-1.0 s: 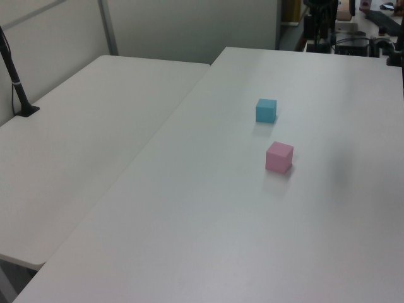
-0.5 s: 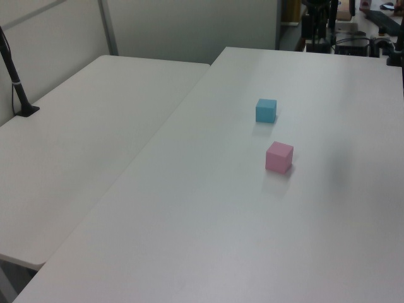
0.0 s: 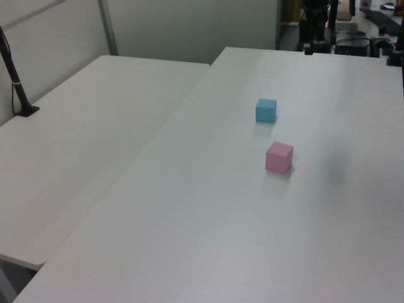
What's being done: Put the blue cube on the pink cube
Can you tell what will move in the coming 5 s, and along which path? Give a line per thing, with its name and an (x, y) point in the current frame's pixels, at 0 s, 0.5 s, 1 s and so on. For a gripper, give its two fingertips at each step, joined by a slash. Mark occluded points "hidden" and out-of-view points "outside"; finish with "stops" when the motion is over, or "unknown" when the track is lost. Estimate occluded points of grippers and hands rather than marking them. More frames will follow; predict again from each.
blue cube: (266, 110) (266, 110) (266, 110) (266, 110) (266, 110) (266, 95) (274, 119) (280, 136) (282, 143) stops
gripper: (319, 42)/(309, 55) (307, 61)/(298, 76) (294, 65)/(286, 79) (279, 90)/(271, 105) (269, 105)/(262, 119) (267, 92)/(262, 100) (275, 117)/(270, 126) (280, 133)/(276, 142) (284, 130)/(275, 147) (298, 92)/(287, 108) (326, 49)/(317, 61)

